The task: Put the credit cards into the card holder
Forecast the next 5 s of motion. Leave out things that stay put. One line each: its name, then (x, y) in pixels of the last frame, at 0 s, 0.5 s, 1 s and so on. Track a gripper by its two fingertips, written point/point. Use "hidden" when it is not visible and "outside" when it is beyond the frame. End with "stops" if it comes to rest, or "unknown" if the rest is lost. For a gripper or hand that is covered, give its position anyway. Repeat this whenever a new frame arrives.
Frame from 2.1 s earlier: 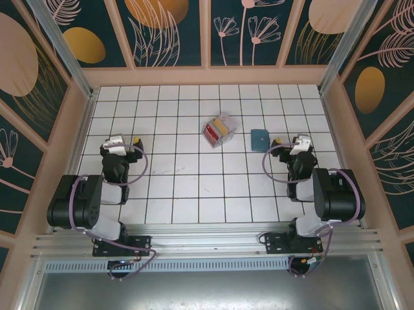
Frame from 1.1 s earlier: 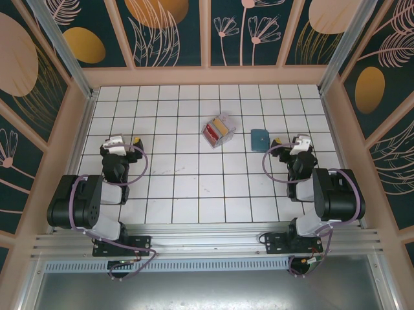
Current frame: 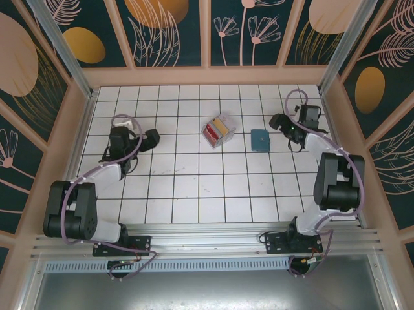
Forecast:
teal card holder: (260, 140) (260, 140) (260, 140) (261, 141) (259, 145) (247, 157) (234, 161) (228, 159) (223, 158) (225, 161) (227, 164)
robot's left gripper: (137, 139)/(155, 133) (162, 143)/(179, 140) (175, 147)/(192, 145) (173, 145)/(191, 143) (174, 146)/(192, 144) (180, 146)/(195, 144) (194, 153)/(207, 151) (213, 158)/(223, 156) (221, 156)/(223, 155) (221, 157)/(222, 157) (210, 161)/(222, 159)
robot's right gripper: (273, 122)/(287, 131) (259, 133)/(271, 136) (257, 137)/(267, 139) (263, 138)/(264, 138) (263, 142)/(263, 142) (251, 155)/(251, 155) (234, 158)/(235, 158) (229, 156)/(229, 156) (227, 154)/(227, 154) (230, 155)/(230, 155) (238, 157)/(238, 157)

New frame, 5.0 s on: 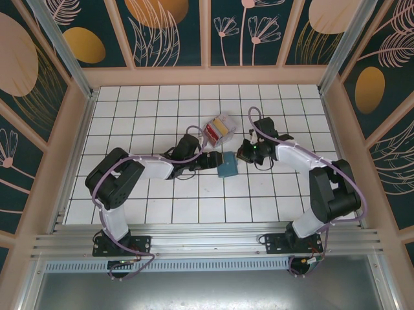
robot's left gripper: (210, 161)/(222, 159) (210, 158)/(223, 156) (216, 157)/(228, 155) (222, 157)/(227, 157) (221, 155)/(222, 155) (211, 162)/(211, 162) (204, 171)/(204, 171) stops
robot's right gripper: (238, 157)/(238, 157) (238, 155)/(238, 155) (235, 153)/(235, 153) (234, 152)/(234, 152) (242, 155)/(242, 155) (251, 161)/(252, 162) (250, 150)/(256, 153) (236, 167)/(242, 169) (236, 171)/(242, 173) (233, 170)/(240, 172) (235, 167)/(242, 169)

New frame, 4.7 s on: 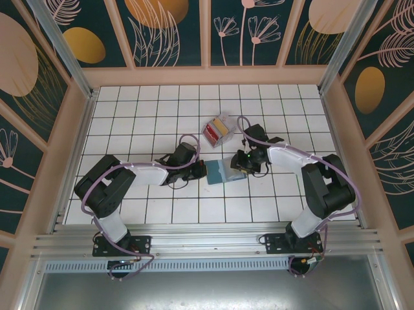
robot's left gripper: (205, 171)/(206, 171) (206, 171)/(206, 171) (206, 171)/(206, 171) (206, 172)/(206, 171) (206, 171)/(207, 171) (204, 173)/(205, 172) (200, 171)/(208, 169) (205, 169)/(213, 167) stops
robot's right gripper: (233, 167)/(240, 169) (235, 167)/(242, 169) (234, 168)/(241, 170) (231, 169)/(237, 171) (220, 165)/(226, 167) (209, 167)/(214, 169) (211, 169)/(215, 171) (215, 171)/(216, 171) (217, 165)/(217, 166) (235, 161)/(240, 164) (236, 167)/(242, 169)

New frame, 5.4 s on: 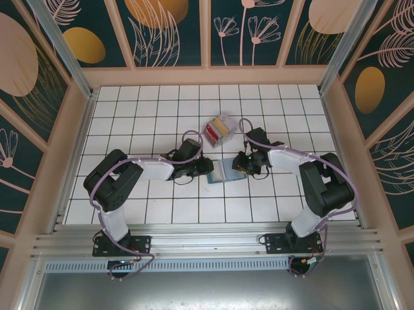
robot's left gripper: (206, 169)/(211, 167) (206, 169)/(211, 167) (206, 169)/(211, 167) (189, 172)/(196, 168) (190, 168)/(196, 164) (200, 172)/(206, 169) (203, 171)/(211, 169) stops
robot's right gripper: (234, 168)/(240, 170) (227, 167)/(232, 169) (219, 164)/(224, 166) (212, 166)/(218, 168) (209, 166)/(212, 168) (210, 165)/(210, 165) (212, 165)/(212, 165) (214, 164)/(214, 164) (210, 140)/(212, 141) (230, 107)/(240, 109) (226, 120)/(237, 120)

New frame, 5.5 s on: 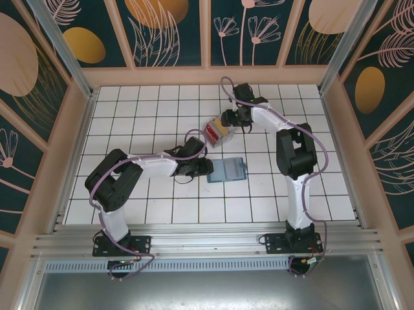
pale pink credit card: (226, 122) (226, 122) (226, 122) (227, 122) (228, 122) (229, 122) (229, 121) (229, 121) (229, 121) (232, 117) (231, 138)
robot's right gripper: (225, 123)/(236, 122) (226, 122)/(236, 121) (227, 120)/(237, 120) (229, 119)/(236, 118) (231, 119)/(232, 119) (231, 118)/(232, 118) (232, 117)/(234, 116) (231, 117)/(232, 116) (231, 115)/(231, 115) (238, 112)/(238, 112) (237, 127)/(237, 127)

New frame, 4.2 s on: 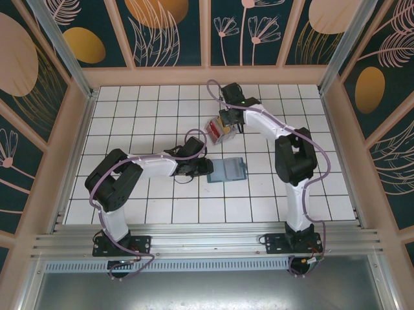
pale pink credit card: (229, 121) (234, 115) (228, 154) (231, 169) (231, 169) (230, 169) (229, 168) (229, 166) (224, 168) (220, 169) (220, 169)
robot's right gripper: (230, 117)/(230, 117) (241, 109)/(241, 109) (232, 151)/(232, 151) (233, 167)/(233, 167) (233, 167)/(234, 167) (232, 167)/(232, 167) (232, 167)/(232, 167) (231, 164)/(232, 164) (228, 169)/(229, 169) (225, 170)/(225, 170) (226, 167)/(229, 167)

